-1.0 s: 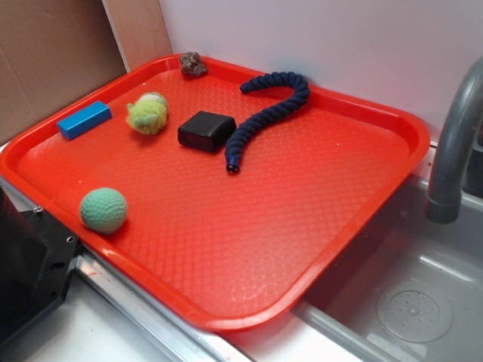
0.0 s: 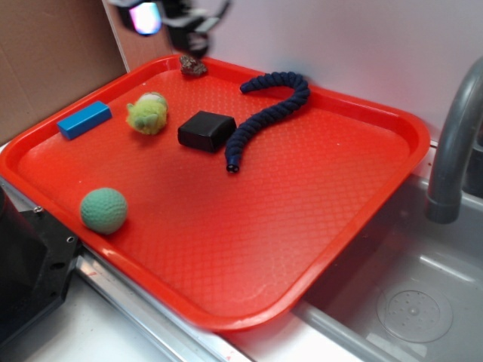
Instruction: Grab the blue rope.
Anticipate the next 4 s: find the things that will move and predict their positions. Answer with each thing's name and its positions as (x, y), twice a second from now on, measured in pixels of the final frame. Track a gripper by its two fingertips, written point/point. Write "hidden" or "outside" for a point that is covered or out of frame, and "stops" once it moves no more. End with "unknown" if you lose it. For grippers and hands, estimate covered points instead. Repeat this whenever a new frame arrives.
dark blue rope: (267, 113) (265, 114) (263, 115) (261, 116) (260, 116) (260, 116) (260, 118) (259, 121) (209, 97)
black box: (207, 131) (205, 131) (203, 132) (202, 132) (202, 132) (202, 133) (202, 133) (202, 133) (190, 135)
robot's right gripper: (150, 35)/(191, 50) (250, 58)/(292, 71) (278, 106)/(317, 127) (267, 113)/(304, 136) (220, 61)/(262, 76) (233, 103)/(274, 120) (249, 118)/(285, 132) (254, 122)/(272, 128) (210, 84)/(228, 90)

